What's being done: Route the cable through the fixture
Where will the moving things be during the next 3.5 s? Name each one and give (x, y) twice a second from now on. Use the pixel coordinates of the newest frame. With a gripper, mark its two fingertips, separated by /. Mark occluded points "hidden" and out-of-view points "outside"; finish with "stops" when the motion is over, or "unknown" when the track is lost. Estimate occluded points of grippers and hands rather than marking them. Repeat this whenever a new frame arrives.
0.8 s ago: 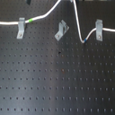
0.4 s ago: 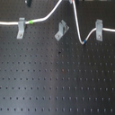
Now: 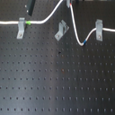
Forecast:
white cable with colored tape marks: (71, 5) (65, 7) (63, 11) (63, 15) (62, 19) (61, 19) (58, 20) (59, 22)
robot gripper: (68, 7)/(70, 6) (63, 10)/(65, 8) (61, 13)/(63, 12) (61, 18)/(62, 17) (60, 22)/(62, 21) (59, 22)/(61, 21) (56, 23)/(58, 21) (57, 24)/(59, 23)

